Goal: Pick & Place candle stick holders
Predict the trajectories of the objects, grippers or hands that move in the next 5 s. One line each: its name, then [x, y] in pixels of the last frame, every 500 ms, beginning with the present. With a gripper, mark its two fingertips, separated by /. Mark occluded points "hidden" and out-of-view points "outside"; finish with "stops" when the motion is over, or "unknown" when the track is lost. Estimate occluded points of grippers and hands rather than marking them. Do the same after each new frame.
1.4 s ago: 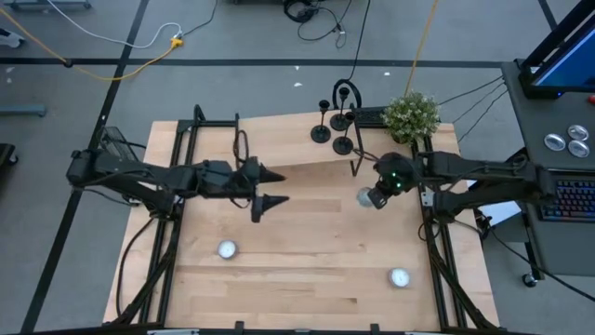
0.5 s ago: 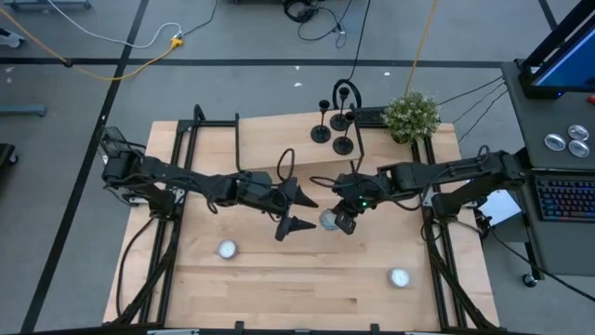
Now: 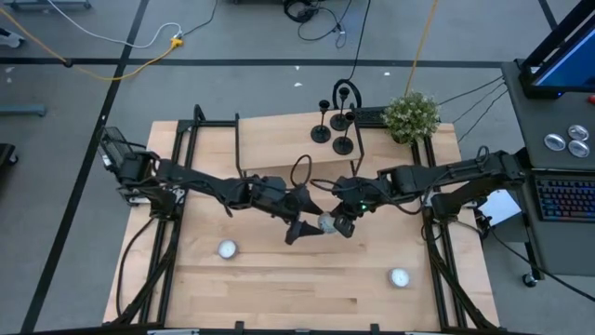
green patterned candle tin: [328, 222] [327, 221] [325, 219] [323, 218] [318, 219] [318, 217] [318, 215] [317, 214] [317, 214] [306, 197] [282, 157]
robot's left gripper: [325, 216]/[324, 233] [332, 216]/[332, 233] [332, 216]/[331, 234] [332, 213]/[332, 232] [326, 222]/[323, 242] [329, 216]/[328, 237] [329, 214]/[328, 233] [328, 215]/[329, 229] [328, 216]/[328, 229] [324, 206]/[326, 220] [281, 137]/[293, 150]
robot's right gripper: [332, 215]/[332, 215] [333, 214]/[333, 214] [330, 210]/[330, 210] [325, 210]/[325, 210] [323, 210]/[323, 210] [322, 209]/[322, 209] [320, 208]/[320, 208] [320, 208]/[320, 208] [320, 209]/[321, 208] [337, 201]/[338, 198] [351, 199]/[352, 197]

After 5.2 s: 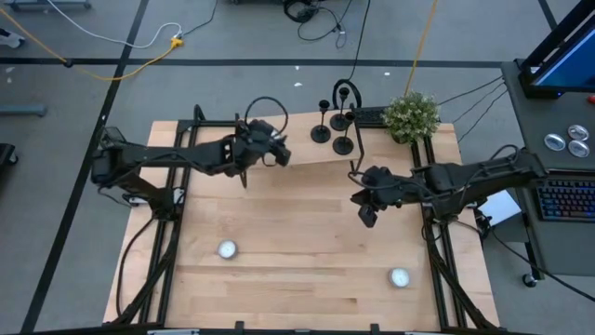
green patterned candle tin: [272, 140] hidden hidden hidden hidden hidden hidden [253, 132] stops
robot's left gripper: [272, 126]/[287, 135] [254, 121]/[270, 124] [256, 123]/[273, 127] [258, 120]/[274, 124] [267, 120]/[281, 126] [274, 145]/[277, 147] [269, 143]/[269, 143] [263, 137]/[264, 137] [270, 132]/[271, 133] [268, 167]/[269, 167] [239, 225]/[239, 226]

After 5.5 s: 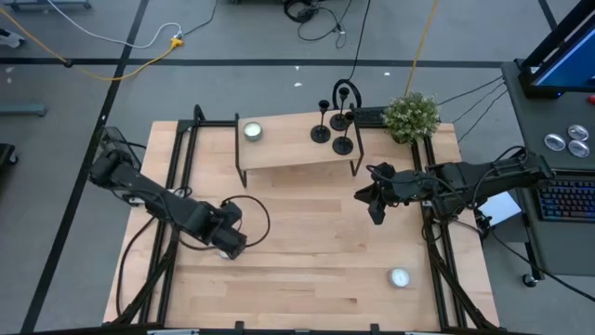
purple patterned candle tin: [228, 250] [228, 250] hidden hidden hidden hidden hidden [246, 231] [258, 188] [258, 161] [258, 154]
robot's left gripper: [223, 228]/[230, 235] [217, 224]/[225, 236] [215, 229]/[221, 241] [220, 231]/[225, 242] [225, 231]/[228, 237] [232, 237]/[232, 237] [233, 239]/[234, 239] [245, 228]/[245, 229] [251, 174]/[251, 174] [249, 149]/[249, 149] [247, 142]/[247, 142]

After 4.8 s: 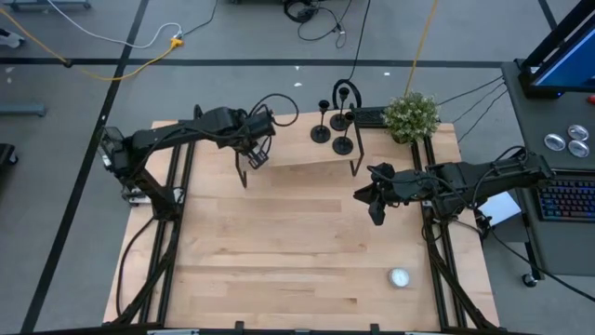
robot's left gripper: [247, 144]/[247, 144] [250, 144]/[250, 144] [250, 142]/[252, 144] [247, 136]/[252, 141] [260, 153]/[263, 158] [251, 178]/[252, 181] [231, 180]/[232, 183] [220, 181]/[221, 185] stops
robot's right gripper: [354, 196]/[355, 194] [354, 196]/[355, 194] [354, 196]/[355, 194] [354, 196]/[355, 194] [371, 229]/[372, 227] [408, 249]/[409, 247] [410, 251]/[411, 249] [407, 257]/[408, 254] [405, 267]/[409, 261] [404, 278]/[409, 272] [405, 273]/[409, 269]

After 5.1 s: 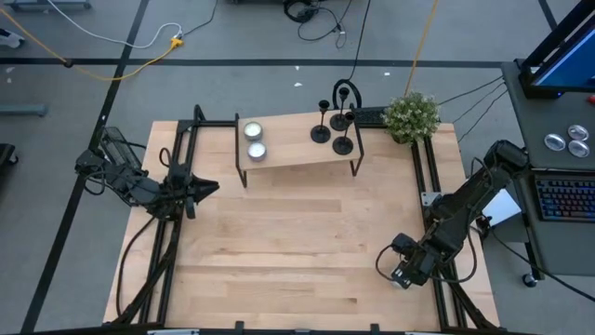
blue patterned candle tin: [399, 278] [399, 278] [398, 277] [375, 246] [352, 214] [329, 180] [325, 157] [315, 150] [289, 154] [285, 158] [286, 163]
robot's left gripper: [220, 184]/[220, 187] [220, 184]/[220, 187] [220, 184]/[220, 187] [231, 184]/[231, 187] [262, 194]/[263, 198] [289, 189]/[294, 200] [291, 163]/[301, 174] [263, 161]/[274, 171] [251, 154]/[261, 164] [271, 156]/[277, 168] [277, 154]/[284, 175]
robot's right gripper: [406, 273]/[409, 270] [406, 271]/[409, 269] [406, 271]/[406, 271] [397, 269]/[397, 269] [363, 235]/[363, 235] [337, 173]/[337, 173] [335, 149]/[335, 149] [322, 138]/[322, 138] [292, 139]/[292, 139] [286, 149]/[286, 149] [288, 155]/[288, 155]

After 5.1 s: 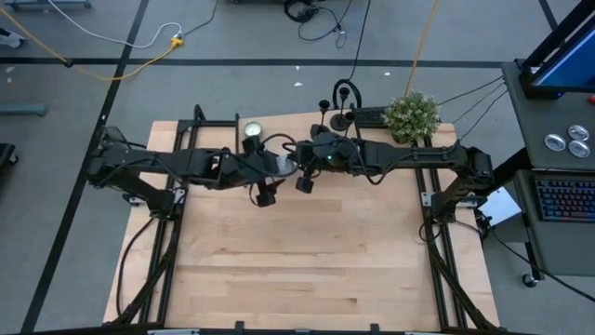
robot's left gripper: [279, 156]/[285, 179] [289, 157]/[293, 181] [292, 158]/[295, 182] [294, 159]/[297, 183] [295, 162]/[297, 181] [295, 158]/[298, 177] [290, 150]/[298, 167] [289, 141]/[304, 152] [293, 140]/[308, 148] [292, 126]/[305, 133] [311, 157]/[312, 157]
robot's right gripper: [288, 156]/[288, 156] [287, 159]/[287, 159] [289, 160]/[289, 160] [291, 161]/[291, 161] [292, 162]/[292, 162] [293, 161]/[294, 158] [308, 156]/[311, 149] [331, 152]/[334, 146] [343, 157]/[345, 151] [344, 159]/[346, 153] [354, 159]/[356, 155]

